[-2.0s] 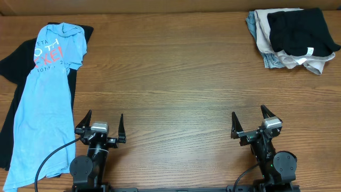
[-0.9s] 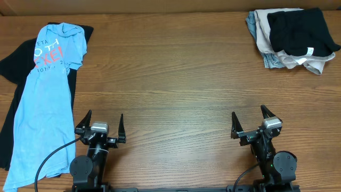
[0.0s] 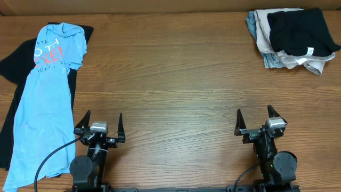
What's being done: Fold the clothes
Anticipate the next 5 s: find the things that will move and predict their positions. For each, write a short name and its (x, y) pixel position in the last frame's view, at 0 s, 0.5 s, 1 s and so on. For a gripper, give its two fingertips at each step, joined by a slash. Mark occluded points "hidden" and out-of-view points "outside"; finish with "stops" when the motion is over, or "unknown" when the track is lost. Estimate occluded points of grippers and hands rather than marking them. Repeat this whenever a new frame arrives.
robot's left gripper: (90, 112)/(120, 114) (87, 109)/(117, 111) (69, 105)/(105, 105) (68, 78)/(104, 81) (80, 72)/(111, 76) (78, 55)/(109, 59) (58, 44)/(83, 45) (69, 59)/(86, 60) (75, 62)/(86, 63) (78, 65)/(79, 65) (66, 52)/(66, 52)
robot's right gripper: (238, 110)/(267, 106) (243, 107)/(273, 102) (256, 106)/(292, 101) (259, 94)/(297, 88) (233, 73)/(263, 67) (204, 77)/(220, 72) (208, 80)/(221, 77) (211, 82)/(222, 79) (212, 81)/(221, 79) stops

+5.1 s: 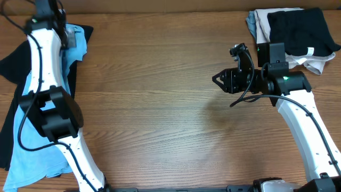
light blue printed t-shirt: (46, 106) (53, 101) (87, 89) (121, 77) (156, 65) (156, 61) stops
robot's left gripper: (64, 44)/(64, 44) (89, 9)/(89, 9) outside outside outside outside outside outside outside outside outside
robot's right gripper: (213, 79)/(220, 78) (213, 79)/(219, 78) (214, 78)/(220, 77) (210, 75)/(218, 72) (180, 78)/(192, 70) (181, 83)/(195, 77) (182, 82)/(196, 76) (162, 97)/(174, 90) (170, 91)/(183, 86) (166, 87)/(178, 83) (168, 82)/(169, 81)

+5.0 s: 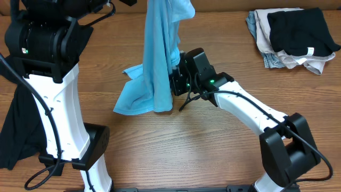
light blue printed t-shirt: (156, 59) (161, 61) (180, 54) (179, 65) (148, 97) (165, 62) (161, 17) (158, 30) (174, 30) (171, 61) (205, 91)
robot's left gripper: outside outside outside outside outside outside outside (81, 21)/(81, 21) (72, 9)/(72, 9) outside outside
robot's right gripper: (168, 82)/(169, 81) (212, 72)/(212, 72) (267, 66)/(267, 66) (313, 66)/(313, 66) (315, 61)/(315, 61) (268, 2)/(268, 2) outside (252, 30)/(252, 30) (295, 25)/(295, 25) (338, 43)/(338, 43) outside

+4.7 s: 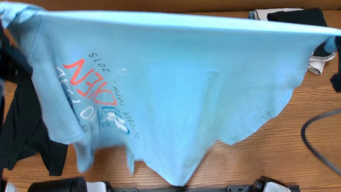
light blue printed t-shirt: (163, 81) (233, 97) (260, 96) (281, 95) (280, 96) (279, 98) (279, 99) (268, 99) (243, 96) (217, 94) (216, 95)
robot's left gripper: outside outside outside (176, 20)/(181, 21) (225, 63)/(225, 63) (225, 78)/(225, 78) (227, 77)/(227, 77) (222, 77)/(222, 77) (170, 81)/(170, 81) (130, 55)/(130, 55) (140, 50)/(140, 50)
robot's right gripper: outside outside (330, 7)/(330, 7) (323, 20)/(323, 20) (317, 26)/(317, 26) (309, 36)/(309, 36) (300, 48)/(300, 48) (299, 48)/(299, 48) (298, 52)/(298, 52) (293, 63)/(293, 63) (278, 84)/(278, 85)

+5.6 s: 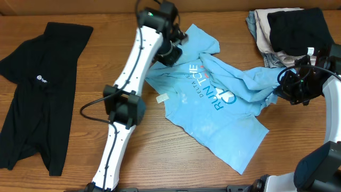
light blue printed t-shirt: (214, 97) (214, 97) (214, 97) (214, 97) (214, 97) (214, 97) (214, 99) (213, 101) (211, 102) stops
robot's left gripper: (172, 65)/(172, 65) (171, 80)/(171, 80) (165, 85)/(165, 85) (163, 88)/(163, 88) (176, 53)/(176, 53) (174, 65)/(174, 65) (159, 85)/(159, 85) (156, 93)/(156, 93) (150, 106)/(150, 106) (151, 110)/(151, 110) (150, 39)/(165, 41)
robot's right gripper: (274, 93)/(274, 93) (275, 91)/(275, 91) (275, 88)/(275, 88) (276, 86)/(276, 86) (276, 84)/(277, 84) (276, 84)/(277, 84) (277, 83)/(277, 83) stops

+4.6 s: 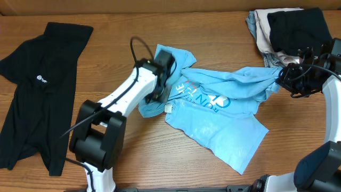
light blue printed t-shirt: (210, 103) (210, 103) (210, 103) (210, 103) (210, 103) (210, 103) (205, 97) (186, 62) (166, 53) (157, 81) (178, 68)
robot's left gripper: (153, 96)/(158, 98) (145, 32)/(160, 33) (156, 36)/(168, 38) (155, 43)/(167, 45) (155, 48)/(164, 51) (161, 50)/(163, 51) (140, 34)/(140, 34) outside outside outside outside
robot's right gripper: (276, 81)/(277, 82) (277, 82)/(277, 82) (277, 79)/(278, 79) (278, 78)/(278, 78) (278, 78)/(278, 78) (278, 78)/(278, 78) (282, 71)/(282, 71) (316, 32)/(316, 32) outside outside outside

